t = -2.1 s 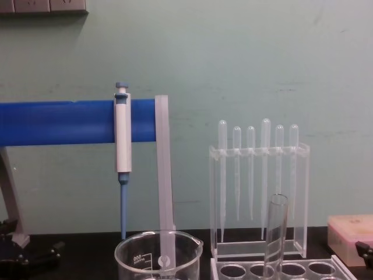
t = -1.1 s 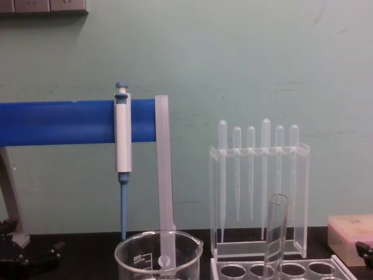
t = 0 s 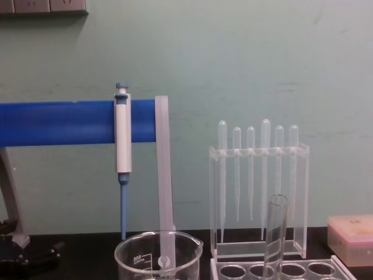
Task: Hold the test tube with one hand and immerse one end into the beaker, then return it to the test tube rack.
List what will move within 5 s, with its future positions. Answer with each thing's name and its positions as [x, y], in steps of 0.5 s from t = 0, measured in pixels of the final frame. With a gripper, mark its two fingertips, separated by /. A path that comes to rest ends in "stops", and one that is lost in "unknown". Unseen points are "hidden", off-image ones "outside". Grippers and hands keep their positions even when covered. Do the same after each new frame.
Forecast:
glass test tube: [272, 274] [272, 274] [272, 274] [272, 274] [272, 274] [272, 274] [276, 268] [278, 244] [277, 217] [280, 196] [277, 188]
robot's right gripper: outside [349, 270]/outside [283, 257]/[318, 211] [251, 244]/[289, 203] [248, 239]/[281, 205] [255, 222]/[270, 207] [262, 211]/[272, 202] [266, 183]/[276, 178] [264, 154]/[274, 150] [268, 134]/[277, 131] [260, 122]/[269, 119]

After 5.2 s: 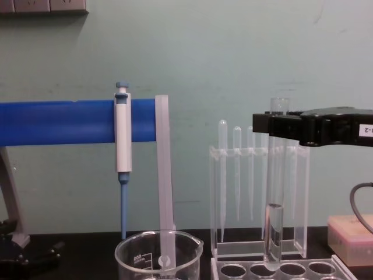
glass test tube: [276, 185] [275, 183] [274, 182] [274, 182] [259, 164] [233, 154] [190, 155] [156, 163] [156, 197] [157, 222] [157, 238]
robot's right gripper: [259, 124]/[268, 121] [257, 122]/[266, 119] [258, 121]/[266, 119] [258, 121]/[266, 119] [255, 118]/[264, 115] [213, 80]/[222, 79] [162, 81]/[172, 79] [132, 103]/[143, 99] [132, 141]/[143, 137] [135, 162]/[145, 158] [138, 179]/[148, 174]

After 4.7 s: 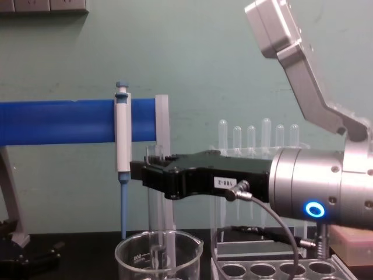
glass test tube: [157, 229] [157, 243] [159, 249] stops
robot's right gripper: [137, 168]/[147, 164] [138, 185]/[148, 180] [139, 191]/[149, 185] stops

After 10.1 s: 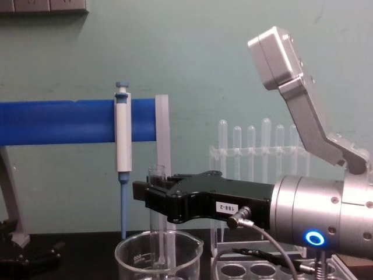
glass test tube: [159, 249] [159, 249] [155, 234] [151, 189] [158, 156] [200, 140] [256, 153] [270, 175] [272, 194] [271, 206] [273, 217]
robot's right gripper: [140, 190]/[150, 185] [140, 190]/[149, 185] [137, 180]/[147, 175] [130, 131]/[140, 126] [136, 96]/[146, 93] [181, 76]/[191, 74] [242, 92]/[250, 89] [253, 117]/[262, 113] [253, 137]/[262, 133] [254, 146]/[263, 142] [255, 158]/[264, 154]

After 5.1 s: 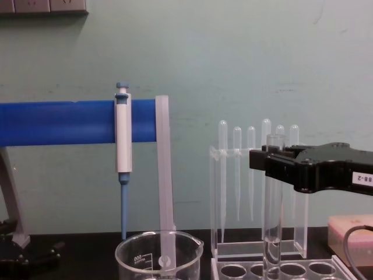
glass test tube: [273, 219] [275, 229] [274, 236] [273, 242] [273, 250] [273, 256] stops
robot's right gripper: [256, 160]/[265, 156] [257, 169]/[266, 165] [255, 177]/[264, 172] [256, 183]/[265, 178] [255, 193]/[264, 188] [254, 198]/[263, 193] [250, 202]/[265, 193] [238, 205]/[271, 186] [238, 181]/[276, 159] [288, 130]/[329, 114] [350, 147]/outside

